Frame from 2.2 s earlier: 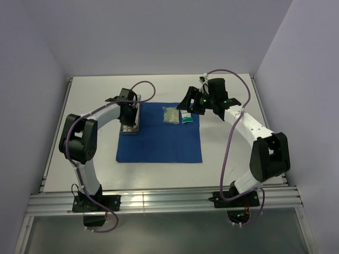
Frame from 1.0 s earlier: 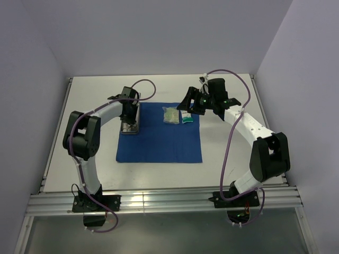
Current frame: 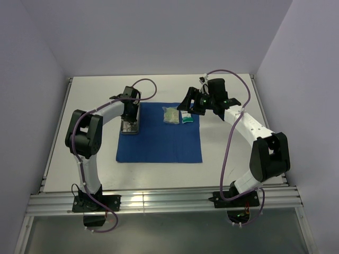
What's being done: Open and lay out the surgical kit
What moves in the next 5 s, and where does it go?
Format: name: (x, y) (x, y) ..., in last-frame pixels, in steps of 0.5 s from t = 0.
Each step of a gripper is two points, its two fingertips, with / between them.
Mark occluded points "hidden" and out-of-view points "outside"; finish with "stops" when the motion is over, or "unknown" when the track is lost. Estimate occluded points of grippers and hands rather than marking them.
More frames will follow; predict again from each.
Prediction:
steel tweezers: (130, 117) (130, 117) (130, 118) (129, 120) (129, 120) (129, 120) (129, 120) (129, 120) (127, 116) (128, 106) (132, 127)
left gripper: (131, 124)/(134, 123) (129, 121)/(132, 121) (126, 121)/(129, 121) (123, 116)/(127, 115) (124, 119)/(129, 119) (125, 123)/(131, 123) (128, 122)/(131, 122) (128, 122)/(130, 122) (126, 116)/(129, 116) (125, 111)/(126, 109) (130, 129)/(129, 127)
right gripper: (177, 108)/(188, 112) (176, 107)/(188, 111) (174, 107)/(186, 111) (171, 106)/(182, 110) (167, 109)/(179, 112) (162, 112)/(176, 115) (163, 113)/(176, 116) (163, 114)/(177, 117) (164, 113)/(177, 116) (168, 104)/(179, 109) (169, 120)/(182, 123)

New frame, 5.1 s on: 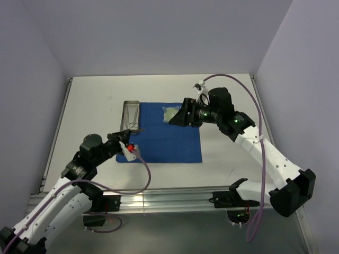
steel tweezers: (133, 131) (135, 136) (136, 136) (136, 136) (137, 137) (140, 137) hidden hidden hidden hidden hidden
left gripper: (130, 132)/(130, 130) (133, 136)/(132, 133) (136, 136)/(135, 133) (137, 137)/(137, 134) (138, 138)/(137, 135) (138, 139)/(139, 130) (135, 132)/(135, 118) (131, 117)/(126, 103) (128, 116)/(119, 99) stops
right gripper: (169, 122)/(183, 126) (154, 143)/(168, 143) (143, 140)/(153, 142) (144, 138)/(151, 145) (144, 139)/(150, 147) (147, 142)/(151, 148) (160, 147)/(163, 149) (181, 150)/(184, 151) (185, 151)/(188, 151) stops

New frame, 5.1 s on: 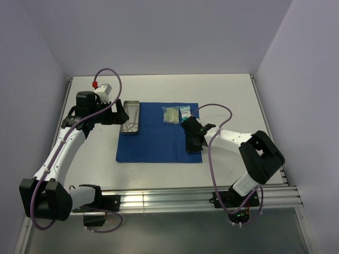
pointed steel tweezers: (127, 116) (127, 116) (127, 116) (127, 116) (127, 116) (127, 116) (127, 116) (127, 116) (127, 115) (127, 110) (136, 106)
left gripper: (129, 118)/(120, 99) (129, 118)/(120, 99) (122, 117)/(118, 105) (127, 109)/(132, 107) (128, 109)/(135, 109) (128, 111)/(135, 111) (128, 113)/(134, 113) (128, 113)/(133, 112) (126, 112)/(130, 112) (125, 107)/(128, 106) (136, 102)/(137, 99)
right gripper: (187, 151)/(190, 151) (186, 153)/(191, 153) (182, 138)/(193, 138) (180, 135)/(192, 135) (181, 135)/(193, 135) (182, 135)/(194, 135) (183, 135)/(194, 134) (184, 134)/(195, 134) (182, 134)/(194, 134) (180, 133)/(192, 134) (173, 128)/(183, 132)

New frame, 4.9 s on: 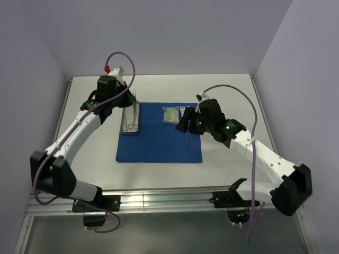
pointed steel tweezers: (135, 105) (144, 108) (148, 109) (150, 110) (151, 111) hidden hidden hidden hidden (177, 143) (177, 143)
left gripper: (135, 102)/(136, 99) (144, 105)/(145, 102) (148, 106)/(149, 104) (150, 107)/(148, 101) (151, 101)/(134, 83) (127, 84)/(107, 65) (125, 87)/(107, 68) (125, 89)/(107, 69) stops
right gripper: (176, 128)/(185, 132) (155, 128)/(166, 133) (144, 124)/(154, 129) (145, 123)/(150, 127) (152, 129)/(155, 131) (176, 155)/(179, 156) (176, 154)/(179, 154) stops

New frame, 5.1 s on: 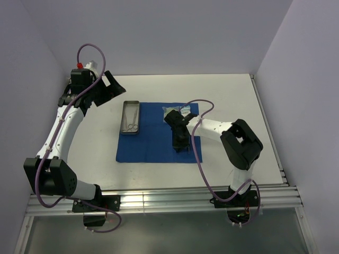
left gripper: (126, 91)/(108, 70) (126, 91)/(108, 71) (120, 97)/(113, 87) (124, 115)/(131, 115) (125, 121)/(132, 120) (127, 124)/(133, 124) (130, 123)/(132, 122) (131, 124)/(133, 123) (131, 125)/(134, 124) (131, 125)/(136, 125) (129, 124)/(137, 123)
right gripper: (176, 151)/(179, 152) (173, 150)/(182, 151) (165, 126)/(179, 127) (166, 127)/(180, 128) (167, 128)/(181, 129) (167, 129)/(181, 129) stops

